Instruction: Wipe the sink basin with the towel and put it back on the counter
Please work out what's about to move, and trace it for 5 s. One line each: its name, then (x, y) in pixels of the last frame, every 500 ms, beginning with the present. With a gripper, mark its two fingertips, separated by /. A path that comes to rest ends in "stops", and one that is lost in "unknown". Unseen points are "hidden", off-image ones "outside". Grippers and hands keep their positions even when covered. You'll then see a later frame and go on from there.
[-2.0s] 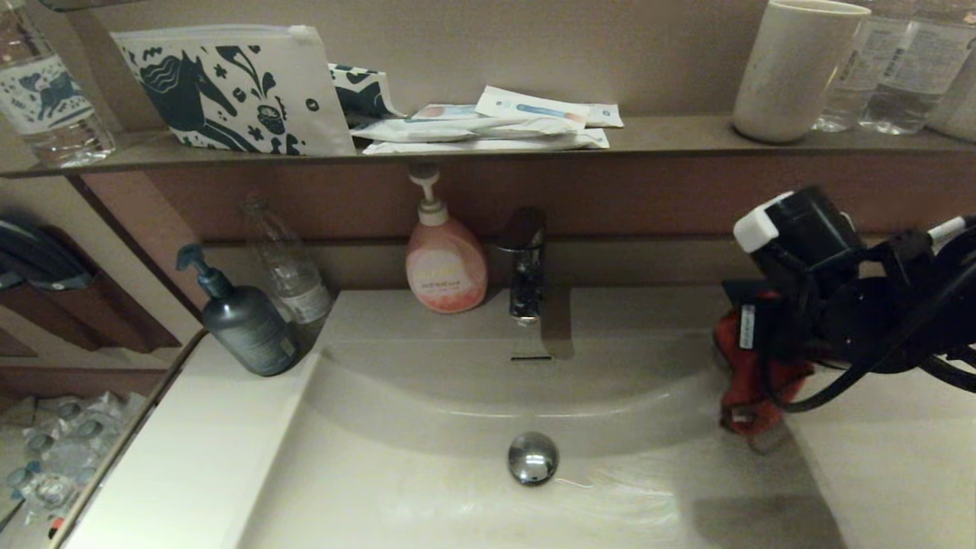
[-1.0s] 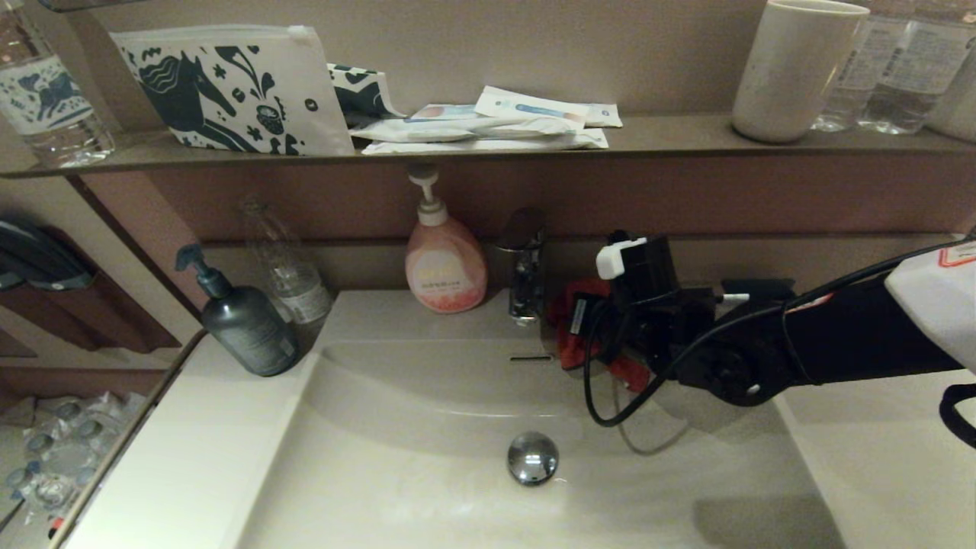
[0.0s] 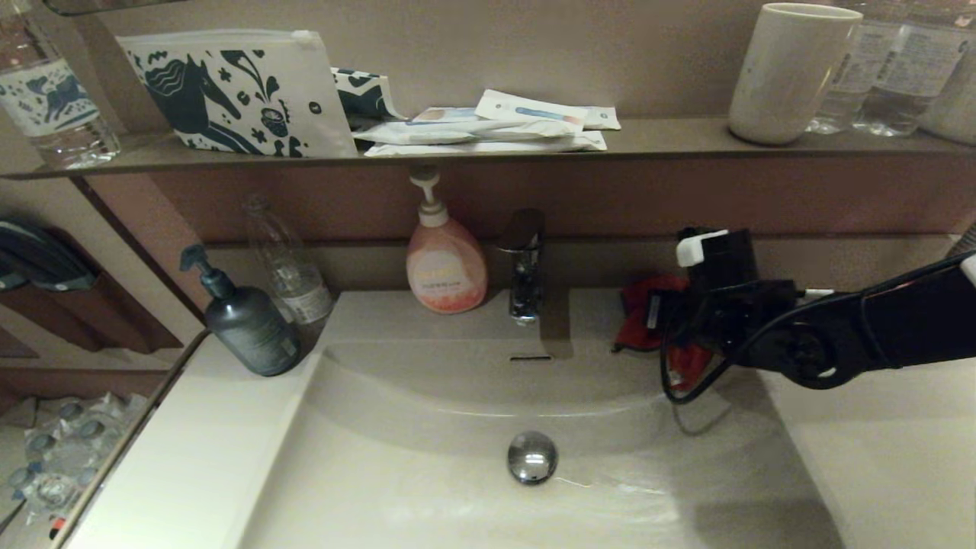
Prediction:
red towel: (663, 326) (687, 346) (711, 366) (817, 419) (924, 473) hidden hidden (878, 541) (853, 506) (843, 484) (879, 507)
robot's right gripper: (668, 319)/(671, 320) (723, 327)/(726, 328) (716, 338)/(719, 339) (857, 363)/(861, 363) (934, 440)/(939, 440) outside outside outside (822, 526)/(824, 525) (829, 508)/(832, 508) outside

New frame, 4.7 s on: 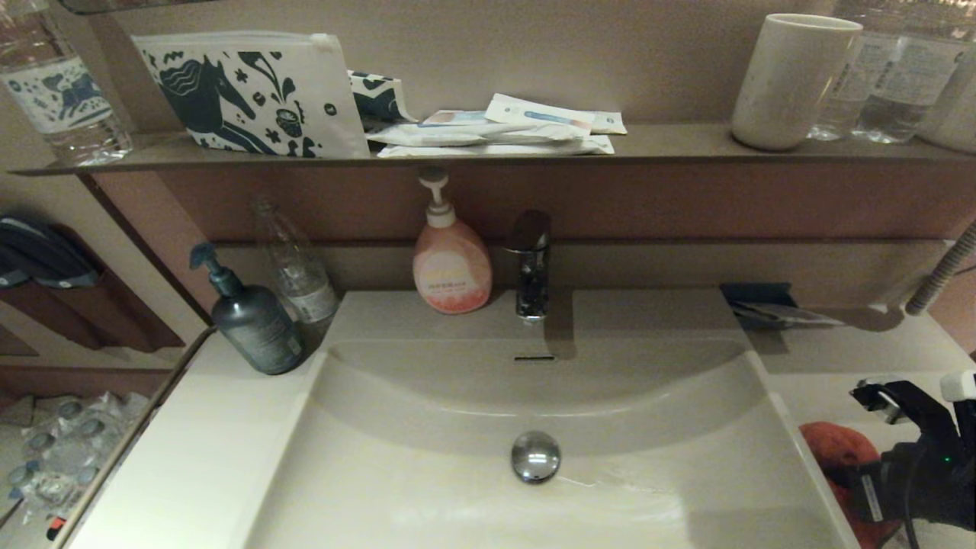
red towel: (846, 480) (908, 530) (899, 538) (889, 536) (883, 524) (875, 505) (825, 447) (825, 400) (892, 405) (945, 474) (925, 520)
robot's right gripper: (849, 516)/(852, 516) outside outside outside outside (849, 507)/(851, 508) (794, 440)/(795, 441) (809, 385)/(810, 386) (889, 394)/(891, 395) (951, 495)/(954, 496) outside

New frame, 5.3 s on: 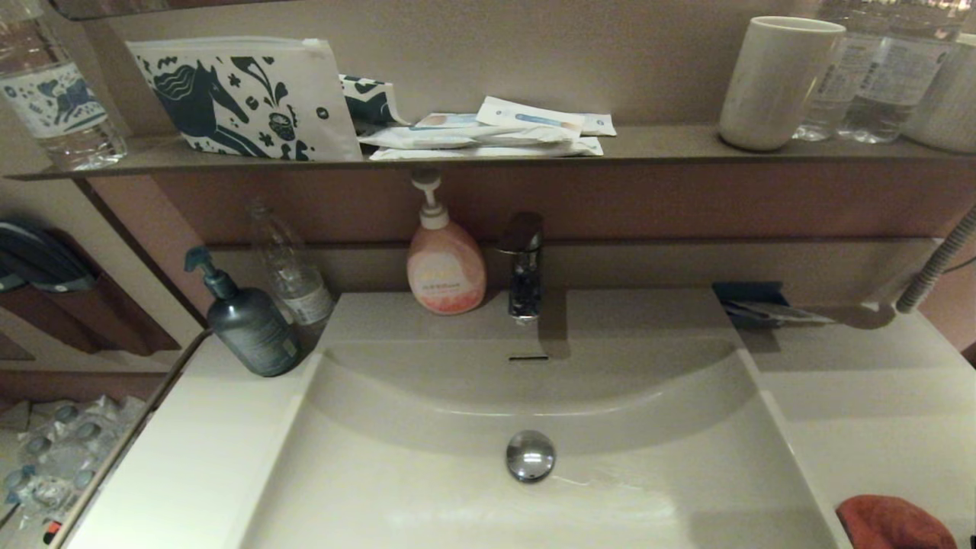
red towel: (895, 529) (888, 528) (863, 502) (867, 467) (861, 410) (803, 394) (846, 451) (890, 502) (932, 462) (868, 393) (854, 448)
robot's right gripper: outside outside (848, 526)/(849, 527) (872, 484)/(874, 485) (854, 411)/(856, 412) (769, 402)/(771, 403) (785, 476)/(787, 476) (900, 545)/(903, 546) (943, 473)/(946, 474) (846, 401)/(848, 403) (789, 427)/(791, 428)

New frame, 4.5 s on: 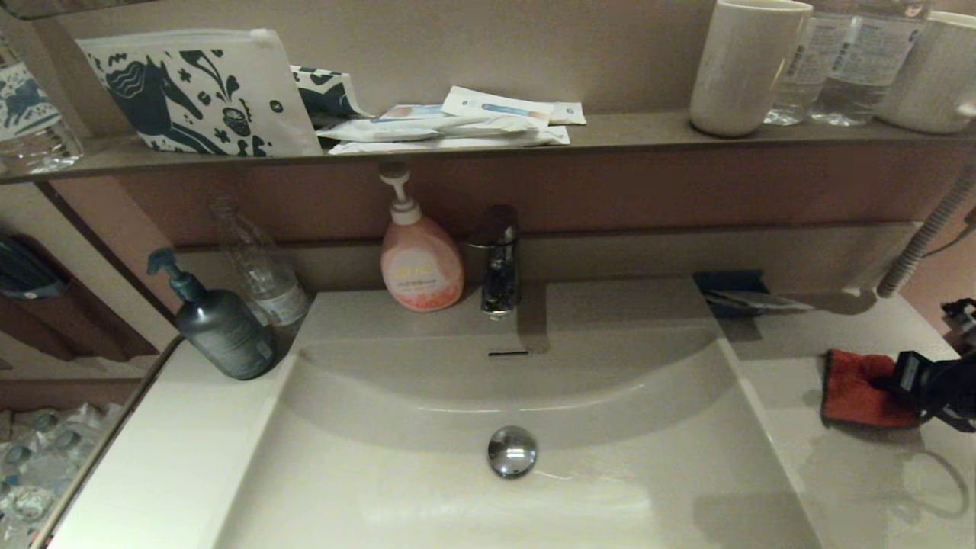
red towel: (869, 389) (855, 445) (841, 500) (828, 484) (815, 457) (816, 431) (867, 415) (910, 398) (914, 383) (918, 367) (891, 374)
robot's right gripper: (854, 404)/(856, 406) (786, 423)/(789, 424) (827, 502)/(830, 503) outside (840, 496)/(843, 497) (779, 410)/(781, 411) (797, 376)/(799, 377) (923, 384)/(926, 385) outside (948, 325)/(951, 326) (915, 317)/(966, 336)

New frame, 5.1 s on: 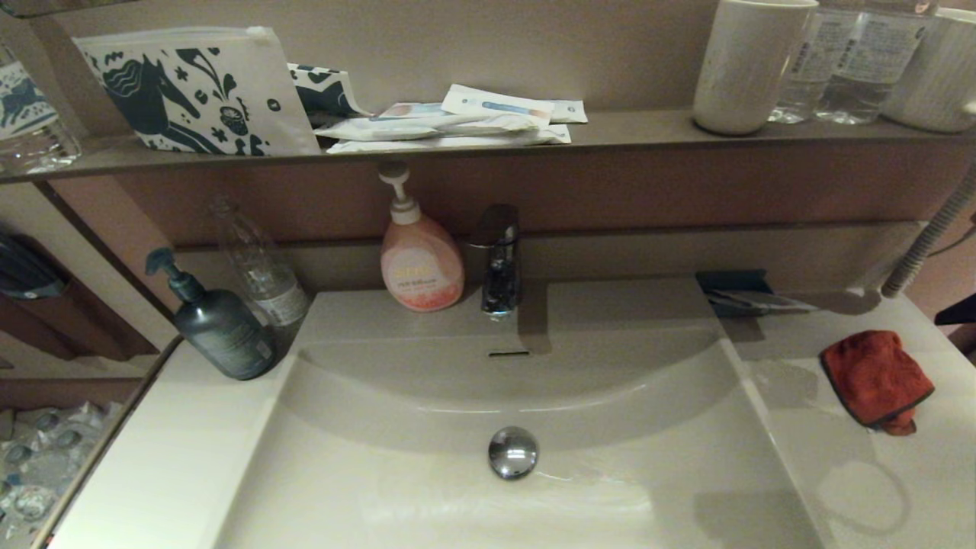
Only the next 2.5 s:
robot's right gripper: (930, 322)/outside outside outside outside outside outside

